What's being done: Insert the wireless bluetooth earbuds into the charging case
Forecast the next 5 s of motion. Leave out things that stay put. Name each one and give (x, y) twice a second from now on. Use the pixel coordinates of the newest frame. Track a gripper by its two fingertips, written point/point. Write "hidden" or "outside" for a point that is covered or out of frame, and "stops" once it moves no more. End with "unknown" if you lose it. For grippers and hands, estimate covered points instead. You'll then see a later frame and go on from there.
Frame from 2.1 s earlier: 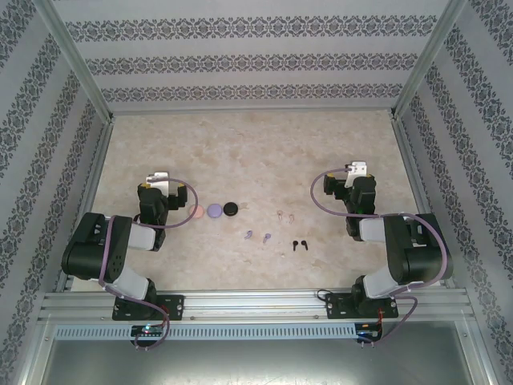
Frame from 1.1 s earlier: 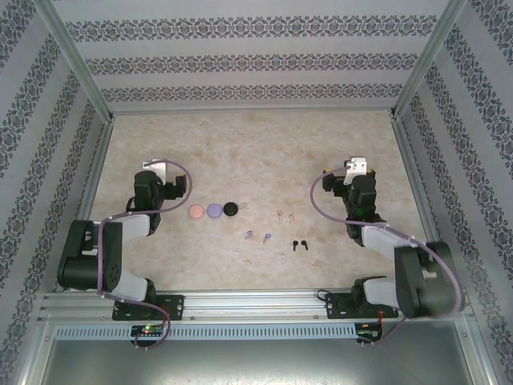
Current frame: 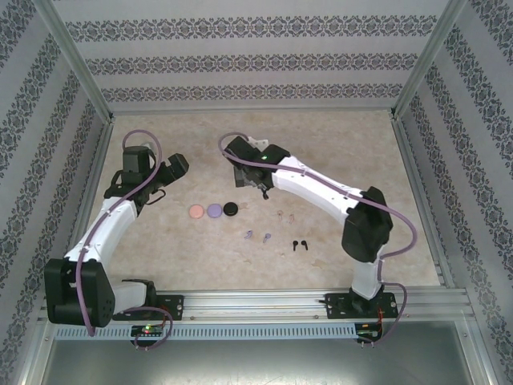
black charging case: (231, 209) (231, 209) (231, 209) (231, 209) (231, 209) (230, 209) (231, 211) (254, 180) (261, 169) stops
robot's left gripper: (161, 176)/(183, 163) (162, 170)/(184, 156) (165, 171)/(187, 158) (167, 172)/(188, 157) (168, 174)/(188, 159) (169, 175)/(190, 160) (171, 175)/(190, 159) (190, 177)/(206, 164) (234, 181)/(250, 176) (249, 172)/(259, 170) (254, 169)/(261, 167)
robot's right gripper: (248, 176)/(278, 173) (230, 196)/(255, 200) (228, 200)/(247, 207) (225, 199)/(243, 206) (224, 204)/(241, 210) (224, 207)/(240, 211) (227, 208)/(239, 211) (251, 178)/(261, 184) (259, 163)/(266, 173) stops

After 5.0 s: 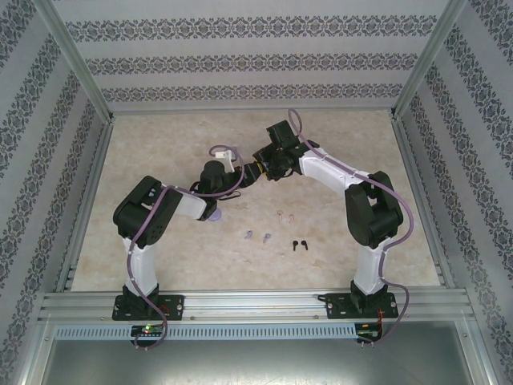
black charging case: (263, 168) (264, 168) (267, 167) (269, 167) (270, 169) (269, 169) (269, 166) (270, 164) (270, 164) (270, 163) (274, 160)
robot's left gripper: (254, 169)/(261, 167) (258, 166)/(261, 165) (259, 166)/(262, 166) (267, 164)/(269, 165) (268, 169)/(269, 170) (266, 169)/(268, 169) (267, 165)/(268, 166) stops
robot's right gripper: (257, 161)/(263, 171) (257, 161)/(263, 171) (262, 145)/(272, 167) (297, 151)/(311, 164) (275, 165)/(287, 169) (272, 166)/(282, 169) (284, 172)/(293, 177) (278, 166)/(285, 168) (275, 167)/(281, 169) (273, 166)/(276, 167) (273, 165)/(273, 165)

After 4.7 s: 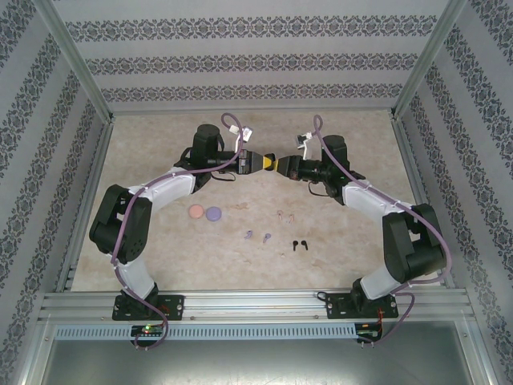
black charging case: (269, 162) (276, 158) (281, 156) (275, 164) (268, 168) (266, 166) (266, 166) (257, 164) (249, 160) (244, 160) (242, 155)
robot's left gripper: (269, 163)/(270, 163) (267, 162)/(273, 163) (259, 138)/(270, 145) (258, 164)/(266, 168) (261, 166)/(267, 169) (263, 168)/(267, 171) (264, 170)/(266, 171) (262, 176)/(263, 176) (248, 158)/(250, 159) (246, 162)/(249, 164) (243, 154)/(246, 156)
robot's right gripper: (273, 165)/(274, 166) (274, 164)/(274, 164) (288, 155)/(288, 155) (281, 168)/(281, 168) (274, 168)/(274, 168) (271, 167)/(271, 167) (270, 166)/(270, 166) (274, 165)/(287, 162) (299, 188)/(317, 190) (291, 219)/(311, 221) (291, 237)/(303, 240)

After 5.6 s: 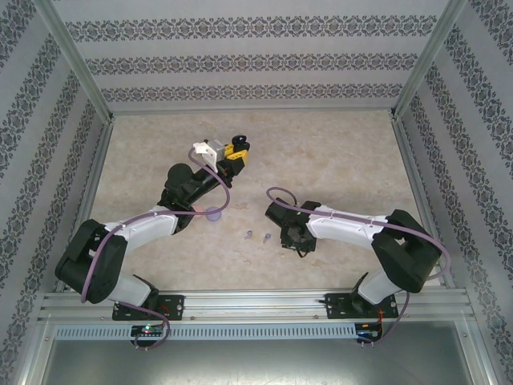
robot's left gripper: (242, 148)/(245, 151) (241, 150)/(245, 153) (241, 152)/(245, 155) (241, 152)/(245, 155) (243, 153)/(246, 156) (244, 154)/(247, 157) (245, 155)/(248, 158) (245, 155)/(249, 158) (247, 156)/(250, 159) (247, 156)/(250, 159) (251, 152)/(254, 157)
robot's right gripper: (291, 244)/(301, 245) (290, 243)/(298, 245) (289, 241)/(298, 242) (287, 243)/(297, 243) (287, 243)/(296, 242) (287, 244)/(296, 243) (288, 248)/(297, 247) (289, 247)/(296, 246) (291, 246)/(295, 245) (296, 230)/(299, 230) (304, 167)/(307, 167)

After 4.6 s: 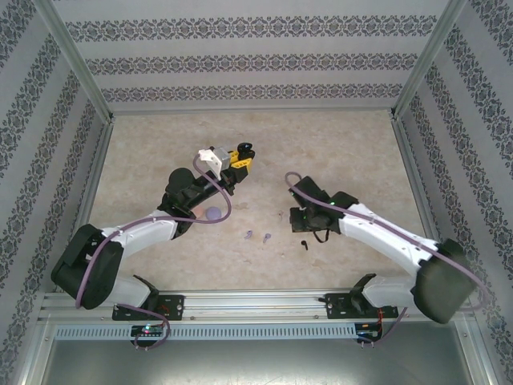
black charging case: (245, 152) (253, 148) (267, 148) (272, 144) (272, 144) (272, 145) (273, 145) (274, 146) (274, 145) (270, 149) (271, 158)
black earbud: hidden hidden hidden hidden hidden hidden hidden hidden (278, 146) (274, 150) (275, 159)
robot's left gripper: (247, 155)/(250, 159) (253, 152)/(256, 156) (270, 150)/(274, 155) (274, 147)/(278, 151) (274, 147)/(278, 151) (274, 147)/(278, 151) (275, 148)/(279, 152) (277, 148)/(280, 152) (277, 147)/(280, 151) (270, 150)/(274, 154) (272, 162)/(275, 167)
robot's right gripper: (297, 222)/(300, 222) (303, 155)/(306, 155) (287, 127)/(290, 126) (277, 142)/(280, 141) (273, 140)/(275, 139) (273, 144)/(275, 143) (272, 146)/(275, 145) (270, 148)/(283, 142) (310, 128)/(330, 132) (313, 201)/(331, 207) (303, 168)/(319, 169)

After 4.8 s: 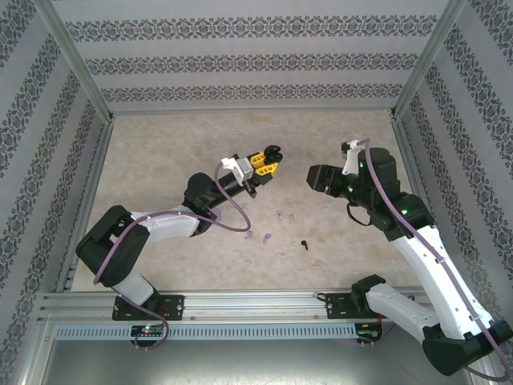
black charging case: (272, 155) (271, 163) stops
robot's left gripper: (273, 158)/(276, 162) (272, 165)/(274, 170) (275, 168)/(277, 173) (276, 168)/(278, 173) stops
robot's right gripper: (310, 172)/(327, 175) (289, 172)/(305, 169) (280, 173)/(292, 169) (274, 167)/(284, 164) (271, 166)/(281, 163) (269, 165)/(278, 162) (270, 163)/(275, 161) (274, 158)/(278, 157) (281, 153)/(285, 151) (279, 155)/(282, 153) (278, 156)/(281, 155)

